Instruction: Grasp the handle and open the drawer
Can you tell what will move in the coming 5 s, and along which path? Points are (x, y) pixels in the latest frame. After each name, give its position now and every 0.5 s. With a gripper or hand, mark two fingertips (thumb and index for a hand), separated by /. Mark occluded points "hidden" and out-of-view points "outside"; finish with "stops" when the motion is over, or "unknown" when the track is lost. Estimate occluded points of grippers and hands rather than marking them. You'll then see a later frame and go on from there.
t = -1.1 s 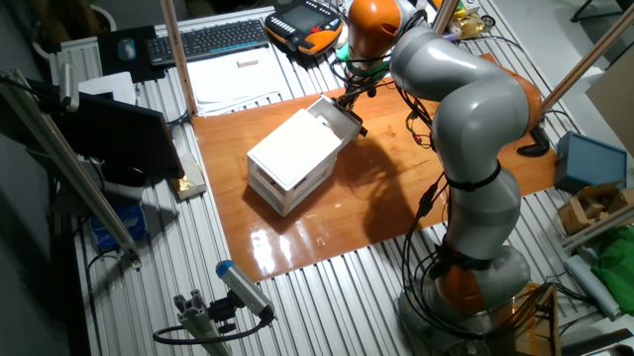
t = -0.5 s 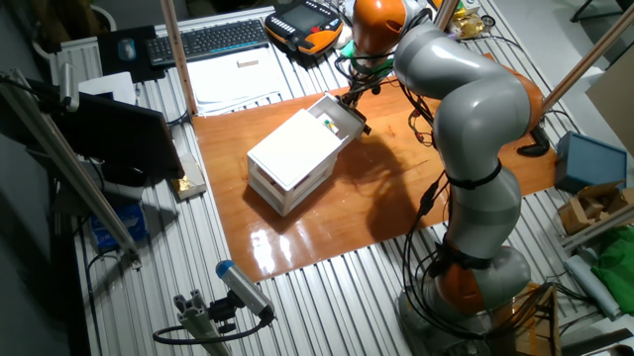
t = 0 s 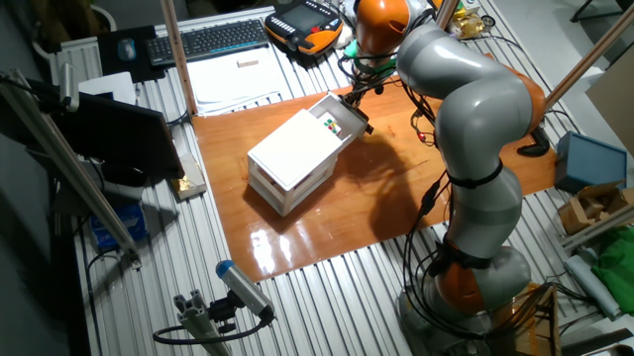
gripper: (352, 106)/(352, 107) (354, 105)/(354, 106) (356, 104)/(356, 105) (358, 103)/(357, 104) (360, 103)/(359, 103) (361, 102)/(361, 103) (362, 101)/(360, 103) (364, 98)/(358, 105) (366, 96)/(360, 103) (370, 91)/(365, 98) (372, 89)/(372, 89)

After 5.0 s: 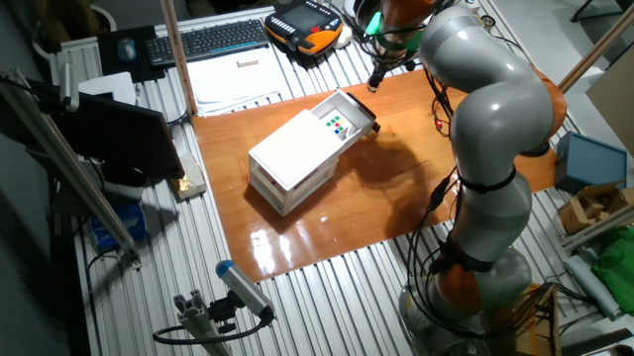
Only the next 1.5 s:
human hand: outside outside (214, 10)/(223, 12) (222, 31)/(233, 33)

